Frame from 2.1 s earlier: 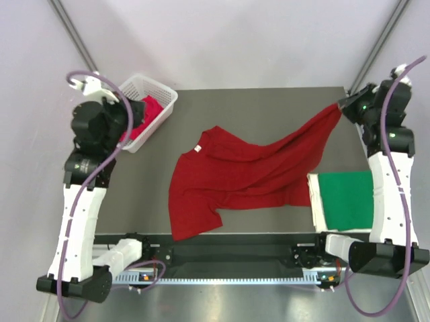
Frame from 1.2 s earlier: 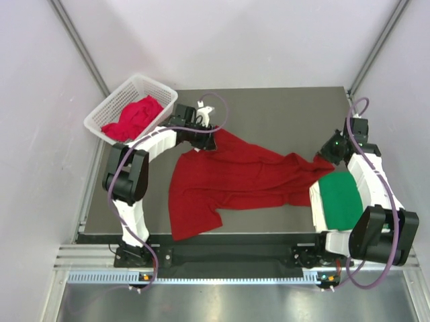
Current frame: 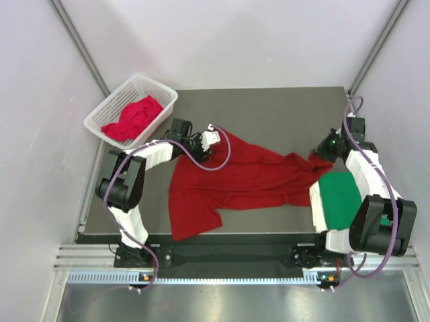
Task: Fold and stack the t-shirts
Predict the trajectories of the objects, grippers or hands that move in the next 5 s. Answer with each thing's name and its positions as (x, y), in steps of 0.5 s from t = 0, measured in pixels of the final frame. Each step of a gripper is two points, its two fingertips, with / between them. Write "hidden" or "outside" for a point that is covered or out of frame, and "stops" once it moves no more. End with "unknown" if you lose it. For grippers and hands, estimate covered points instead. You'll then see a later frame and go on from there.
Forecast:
dark red t-shirt: (241, 180) (241, 180) (242, 177) (250, 140) (252, 98) (261, 109) (268, 148) (271, 173) (257, 149) (256, 141) (255, 144)
robot's left gripper: (208, 152)/(210, 160) (212, 156)/(213, 160) (208, 142)/(208, 142) (189, 46)/(189, 46) outside outside outside (198, 70)/(198, 70) (189, 69)/(189, 69) (195, 70)/(195, 70) (198, 68)/(198, 68)
robot's right gripper: (314, 152)/(314, 152) (313, 153)/(313, 153) (314, 147)/(314, 147) (342, 57)/(342, 57) (371, 38)/(371, 38) outside outside (361, 92)/(361, 92) (328, 74)/(328, 74) (317, 79)/(317, 79) (316, 76)/(316, 76)

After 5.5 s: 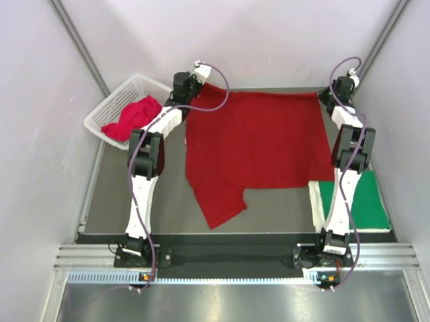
dark red t-shirt: (255, 147) (255, 147) (255, 155) (255, 157) stops
robot's left gripper: (196, 81)/(196, 81) (191, 80)/(191, 80) (190, 104)/(190, 104) (191, 118)/(191, 118) (191, 136)/(191, 136) (188, 140)/(188, 140) (189, 149)/(189, 149) (184, 144)/(199, 150) (196, 129)/(200, 130) (199, 140)/(203, 140) (196, 143)/(201, 143)
robot's right gripper: (319, 93)/(319, 93) (325, 93)/(325, 93) (327, 113)/(327, 113) (324, 118)/(324, 118) (324, 130)/(324, 130) (326, 129)/(326, 129) (325, 132)/(325, 133) (326, 129)/(328, 131) (322, 132)/(324, 135) (321, 136)/(321, 137) (325, 136)/(325, 136)

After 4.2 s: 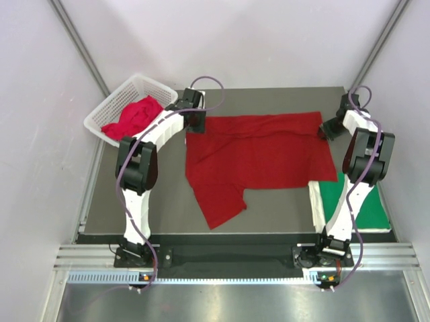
robot's left gripper: (199, 132)/(203, 133) (197, 143)/(201, 143) (194, 143)/(202, 144) (209, 138)/(218, 139) (212, 141)/(220, 143) (215, 139)/(222, 142) (212, 135)/(220, 138) (216, 137)/(220, 138) (225, 140)/(225, 140) (225, 152)/(237, 155) (181, 145)/(188, 142)
robot's right gripper: (319, 136)/(320, 138) (324, 136)/(324, 136) (325, 135)/(325, 135) (323, 134)/(323, 134) (321, 136)/(321, 136) (321, 136)/(321, 136) (321, 136)/(321, 136) (321, 136)/(321, 136) (321, 136)/(321, 136) (318, 137)/(321, 141) (234, 132)/(240, 134)

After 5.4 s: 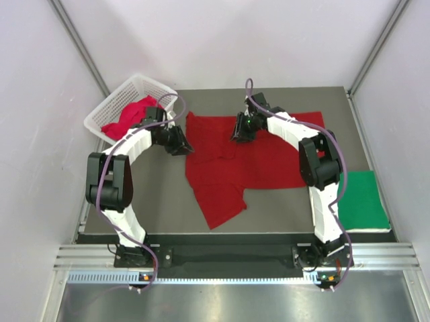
robot's left gripper: (190, 153)/(194, 151) (180, 154)/(186, 149) (186, 159)/(191, 154) (197, 160)/(203, 156) (194, 158)/(200, 155) (193, 161)/(200, 157) (193, 163)/(199, 159) (197, 162)/(197, 162) (197, 158)/(197, 158) (199, 158)/(199, 158) (206, 171)/(206, 171)
robot's right gripper: (231, 141)/(235, 142) (233, 150)/(238, 151) (233, 151)/(238, 152) (233, 155)/(238, 156) (232, 155)/(236, 156) (232, 155)/(235, 156) (232, 156)/(235, 156) (232, 157)/(235, 157) (234, 158)/(234, 158) (238, 152)/(238, 152) (246, 157)/(246, 157)

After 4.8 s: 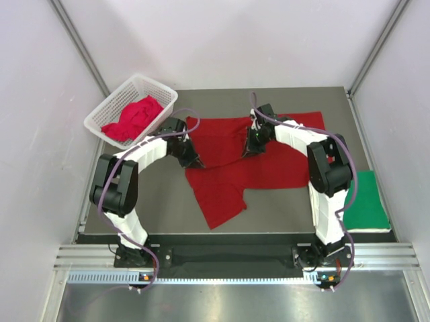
robot's left gripper: (204, 167)/(204, 167) (203, 174)/(207, 171) (198, 141)/(205, 138) (196, 138)/(203, 135) (195, 132)/(202, 130) (194, 130)/(201, 128) (193, 129)/(201, 127) (182, 145)/(192, 142) (193, 205)/(203, 200) (202, 214)/(211, 207) (207, 224)/(213, 220)
robot's right gripper: (243, 156)/(243, 156) (246, 158)/(246, 158) (272, 145)/(277, 147) (316, 133)/(319, 135) (323, 135)/(326, 138) (330, 138)/(330, 138) (331, 136)/(331, 136) (329, 131)/(337, 138) (324, 141)/(334, 149) (323, 149)/(332, 157) (322, 151)/(331, 159)

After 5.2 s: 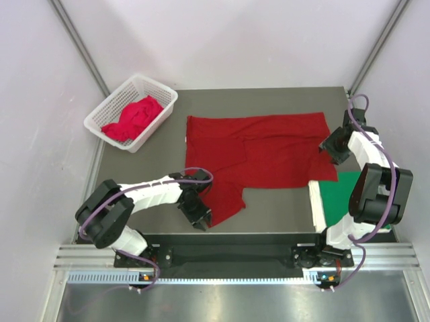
dark red t-shirt: (255, 159) (255, 159) (256, 157) (257, 155) (258, 154) (258, 152) (258, 152) (259, 147) (259, 142) stops
robot's left gripper: (205, 229)/(210, 225) (212, 226)/(212, 226) (216, 198)/(216, 198) (205, 179)/(205, 179) (205, 164)/(205, 164) (205, 162)/(205, 162) (204, 159)/(204, 159) (194, 143)/(194, 143) (193, 130)/(193, 130) (191, 130)/(191, 130) (190, 123)/(190, 123)
robot's right gripper: (321, 153)/(330, 161) (323, 154)/(331, 162) (325, 158)/(333, 166) (327, 166)/(334, 174) (328, 175)/(334, 183) (333, 180)/(337, 186) (338, 181)/(338, 181) (343, 172)/(343, 172) (338, 148)/(338, 148) (331, 148)/(331, 148) (332, 142)/(332, 142)

